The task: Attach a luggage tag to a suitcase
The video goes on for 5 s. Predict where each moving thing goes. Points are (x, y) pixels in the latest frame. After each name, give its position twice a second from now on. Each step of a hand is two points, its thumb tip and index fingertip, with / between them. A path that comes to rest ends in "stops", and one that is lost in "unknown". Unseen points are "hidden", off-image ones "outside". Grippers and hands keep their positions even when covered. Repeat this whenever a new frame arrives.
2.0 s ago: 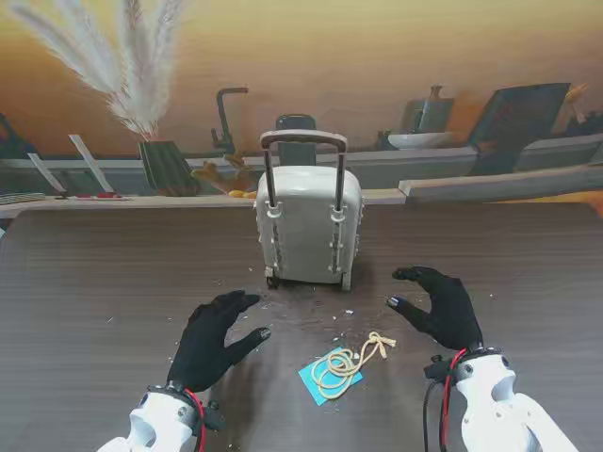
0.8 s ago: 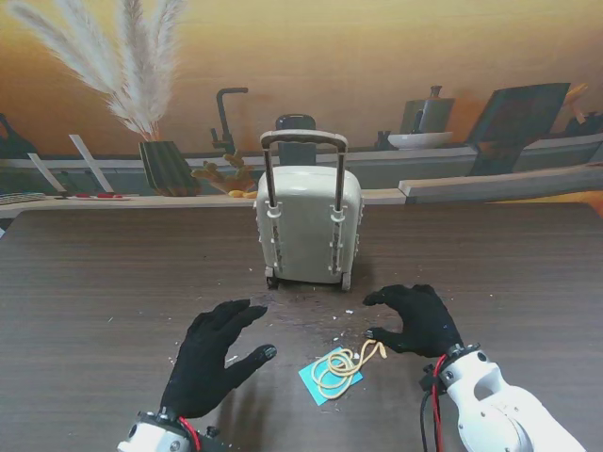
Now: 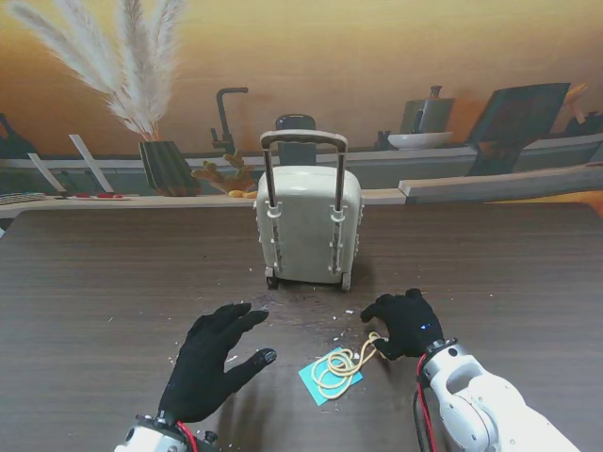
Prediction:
beige cord loop: (349, 363) (348, 363) (346, 363) (347, 363) (347, 357) (351, 348) (360, 330) (373, 297) (376, 275) (367, 274) (366, 276)
left robot hand: (274, 355)/(268, 314) (274, 355)/(268, 314) (273, 356)/(267, 314) (272, 357)/(266, 315) (272, 358)/(266, 316) (273, 351)/(267, 312) (276, 347)/(270, 309) (279, 342)/(273, 305) (310, 331)/(299, 282) (343, 326)/(338, 284) (354, 326)/(351, 293)
right robot hand: (374, 343)/(363, 318) (372, 347)/(361, 331) (371, 344)/(362, 336) (374, 341)/(366, 336) (376, 323)/(367, 320) (387, 298)/(378, 292) (397, 265)/(388, 256) (405, 231)/(397, 219) (399, 207)/(389, 196) (389, 211)/(378, 200) (386, 215)/(375, 204)

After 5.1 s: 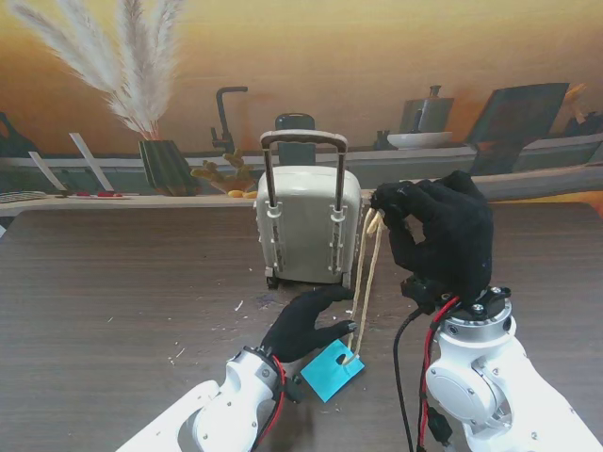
blue luggage tag: (333, 371) (332, 371) (327, 370) (307, 360) (301, 316) (280, 312) (273, 289) (277, 281) (280, 275) (274, 266) (278, 270)
beige cord loop: (366, 276) (365, 277) (363, 277) (352, 273) (346, 229) (317, 191) (294, 159) (292, 142) (296, 137) (297, 141) (298, 158)
left robot hand: (355, 326)/(353, 294) (357, 323)/(357, 300) (354, 313)/(354, 301) (330, 284)/(328, 273) (308, 252)/(307, 241) (290, 218)/(288, 207) (278, 191)/(276, 180) (277, 173)/(275, 160) (284, 160)/(281, 147) (276, 152)/(272, 138) (278, 151)/(274, 138)
right robot hand: (385, 216)/(374, 204) (384, 217)/(373, 205) (387, 214)/(376, 203) (392, 192)/(382, 181) (387, 130)/(376, 119) (346, 66)/(335, 58) (314, 32)/(302, 28) (310, 12)/(300, 9) (321, 13)/(312, 9) (327, 27)/(318, 23) (340, 63)/(334, 57)

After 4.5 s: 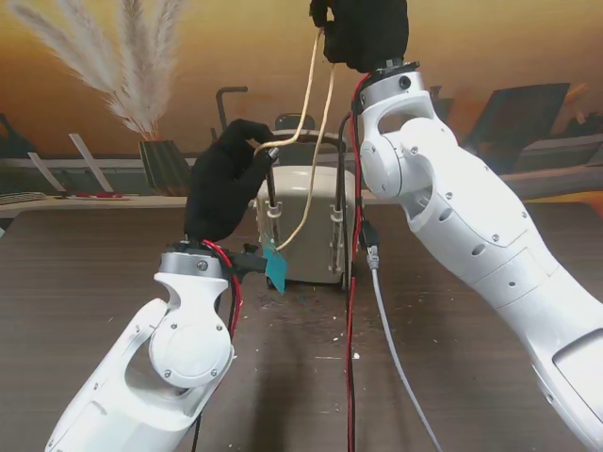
blue luggage tag: (274, 266) (278, 270) (282, 274) (285, 278) (286, 280) (287, 280) (290, 281) (287, 279) (290, 277) (294, 275) (296, 275)
beige cord loop: (297, 141) (299, 158) (300, 175) (301, 188) stops
left robot hand: (276, 152)/(272, 138) (278, 151)/(274, 138) (280, 151)/(276, 138) (282, 150)/(279, 137) (284, 149)/(281, 137) (285, 153)/(281, 140) (286, 154)/(282, 141) (285, 156)/(281, 144) (286, 157)/(281, 145) stops
right robot hand: (327, 27)/(318, 23) (340, 65)/(335, 58) (354, 102)/(352, 94) (361, 143)/(362, 133) (340, 191)/(341, 182) (313, 220)/(308, 209) (303, 215)/(289, 199) (309, 206)/(301, 177) (309, 201)/(304, 169) (308, 200)/(309, 166) (305, 202)/(310, 169)

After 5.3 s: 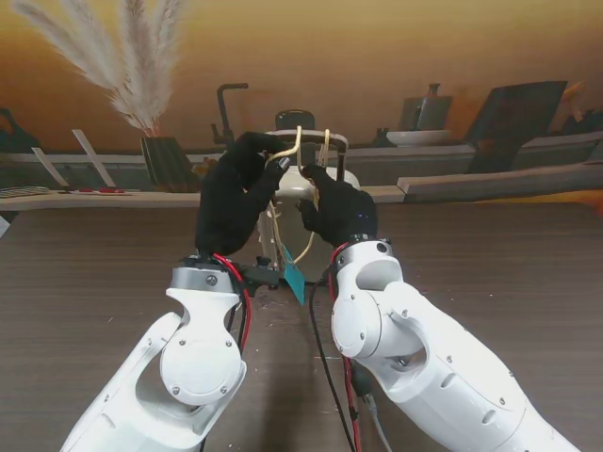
blue luggage tag: (293, 276) (292, 269) (294, 271) (302, 272) (322, 273) (322, 282) (317, 282) (315, 282) (315, 281) (311, 285) (310, 280)
beige cord loop: (301, 189) (296, 189) (299, 190) (301, 193) (309, 195) (314, 196) (312, 197) (311, 198) (310, 199) (308, 203) (309, 206)
left robot hand: (286, 161)/(285, 148) (285, 163)/(283, 149) (280, 161)/(277, 149) (278, 172)/(273, 158) (278, 194)/(268, 171) (233, 210)/(222, 182) (240, 214)/(226, 173) (261, 203)/(253, 163) (283, 194)/(281, 167) (291, 188)/(291, 175) (294, 186)/(294, 177)
right robot hand: (301, 203)/(303, 171) (293, 207)/(296, 193) (294, 215)/(305, 199) (300, 211)/(312, 198) (306, 204)/(318, 193) (306, 202)/(320, 193) (301, 207)/(314, 198) (300, 210)/(312, 201) (300, 217)/(312, 206) (301, 231)/(313, 220) (302, 255)/(314, 245)

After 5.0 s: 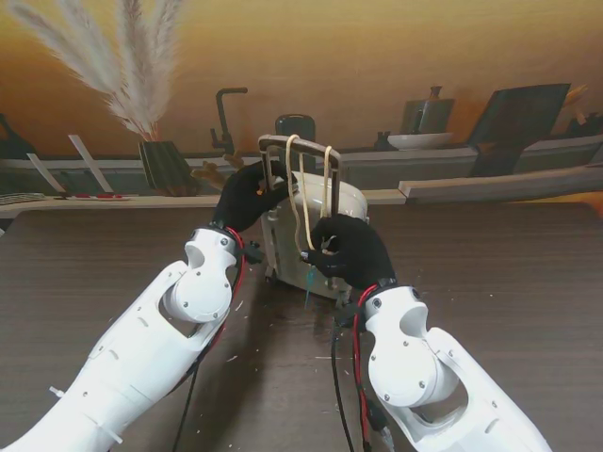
blue luggage tag: (310, 280) (317, 265) (315, 246) (318, 215) (322, 197) stops
beige cord loop: (309, 206) (313, 210) (317, 218) (321, 228) (324, 237) (323, 243) (323, 242) (321, 234) stops
left robot hand: (294, 186)/(294, 177) (295, 188)/(294, 178) (296, 188)/(295, 179) (298, 189)/(297, 181) (298, 190)/(296, 180) (296, 191)/(293, 174) (293, 195)/(284, 165) (282, 189)/(261, 146) (258, 244)/(234, 190) (262, 300)/(241, 249) (266, 320)/(248, 272)
right robot hand: (302, 255)/(314, 245) (308, 282)/(317, 271) (310, 306)/(318, 295) (313, 325)/(320, 314) (318, 336)/(323, 323) (319, 328)/(323, 312) (322, 318)/(323, 295) (335, 308)/(337, 280) (372, 293)/(375, 259) (387, 299)/(389, 266) (388, 304)/(389, 271)

